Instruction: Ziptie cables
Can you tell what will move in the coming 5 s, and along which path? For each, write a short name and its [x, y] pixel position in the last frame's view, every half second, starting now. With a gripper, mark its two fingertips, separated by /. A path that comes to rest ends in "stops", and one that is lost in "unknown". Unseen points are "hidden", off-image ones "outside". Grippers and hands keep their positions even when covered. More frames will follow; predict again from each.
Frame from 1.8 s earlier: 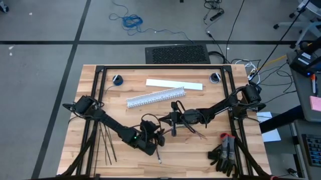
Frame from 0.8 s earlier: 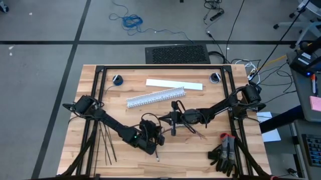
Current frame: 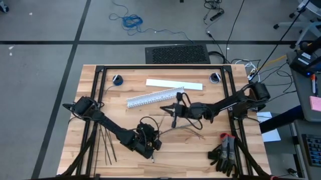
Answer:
black zip tie: [160, 125] [160, 124] [160, 123] [159, 123] [159, 123] [159, 123] [158, 122] [159, 120] [160, 119] [160, 120] [160, 117]
robot's right gripper: [160, 108]/[160, 108] [167, 124]/[167, 123] [160, 124]/[161, 119] [160, 127]/[161, 123] [159, 123]/[159, 119] [155, 123]/[155, 122] [155, 120]/[155, 120] [156, 113]/[156, 113] [162, 107]/[162, 107] [166, 123]/[166, 121] [163, 138]/[162, 131]

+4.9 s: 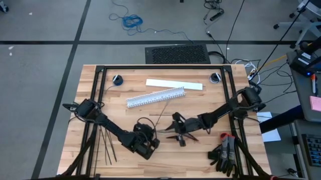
robot's right gripper: [166, 138]/[164, 131] [157, 136]/[156, 129] [157, 131]/[157, 130] [159, 130]/[159, 130] [159, 136]/[159, 135] [156, 135]/[156, 127] [156, 131]/[156, 131] [156, 130]/[156, 130] [157, 130]/[157, 130] [159, 129]/[159, 129] [160, 133]/[160, 133]

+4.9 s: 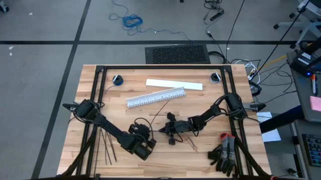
robot's left gripper: [148, 131]/[148, 131] [154, 128]/[155, 129] [150, 129]/[153, 131] [151, 122]/[154, 125] [135, 117]/[138, 119] [121, 118]/[124, 119] [126, 119]/[129, 121] [119, 133]/[122, 134] [110, 131]/[113, 132] stops
robot's right gripper: [160, 132]/[160, 132] [161, 141]/[160, 135] [163, 130]/[163, 123] [166, 120]/[167, 115] [157, 114]/[156, 110] [155, 106]/[155, 102] [157, 112]/[157, 107] [158, 117]/[157, 113] stops

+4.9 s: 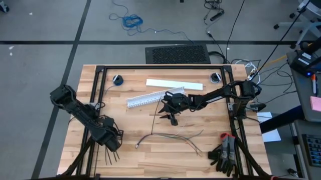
black zip tie: [111, 138] [111, 138] [111, 138] [118, 140] [126, 142] [131, 143] stops
robot's left gripper: [109, 130]/[112, 131] [108, 129]/[111, 129] [108, 128]/[111, 129] [109, 129]/[112, 129] [127, 131]/[129, 131] [123, 120]/[125, 120] [124, 120]/[128, 121] [124, 122]/[129, 122] [122, 123]/[127, 123] stops

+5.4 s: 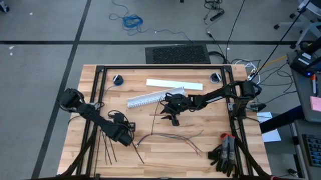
black zip tie: [132, 143] [138, 137] [143, 131] [158, 128] [171, 128] [174, 127] [174, 126] [174, 124] [174, 123] [175, 122] [173, 125]
robot's left gripper: [123, 122]/[126, 122] [131, 117]/[131, 117] [140, 106]/[140, 106] [156, 105]/[156, 105] [172, 104]/[172, 104] [171, 104]/[171, 104] [171, 103]/[171, 103] [171, 101]/[171, 101] [171, 100]/[171, 100] [172, 101]/[172, 101] [166, 111]/[167, 113]
robot's right gripper: [161, 118]/[160, 114] [160, 116]/[160, 111] [181, 120]/[178, 115] [185, 126]/[182, 121] [174, 119]/[175, 115] [171, 116]/[172, 112] [170, 113]/[172, 109] [169, 110]/[171, 105] [168, 109]/[169, 105] [169, 111]/[169, 111] [170, 113]/[170, 113]

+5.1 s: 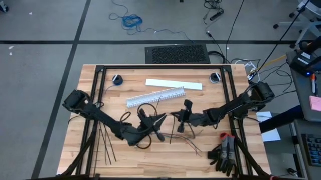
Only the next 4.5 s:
black zip tie: [174, 125] [175, 127] [176, 125] [176, 124] [177, 122] [177, 122] [177, 122] [173, 129] [168, 138] [169, 141]
robot's left gripper: [166, 114]/[167, 115] [166, 116]/[168, 117] [174, 112]/[176, 114] [179, 111]/[180, 113] [180, 108]/[182, 110] [179, 107]/[180, 108] [181, 108]/[181, 108] [184, 115]/[184, 115] [183, 138]/[183, 138] [181, 146]/[181, 146]
robot's right gripper: [171, 113]/[171, 113] [173, 115]/[173, 115] [178, 111]/[178, 111] [179, 109]/[179, 109] [179, 109]/[179, 109] [179, 109]/[179, 109] [179, 109]/[179, 109] [179, 119]/[180, 116] [198, 141]/[196, 135] [191, 147]/[188, 143]

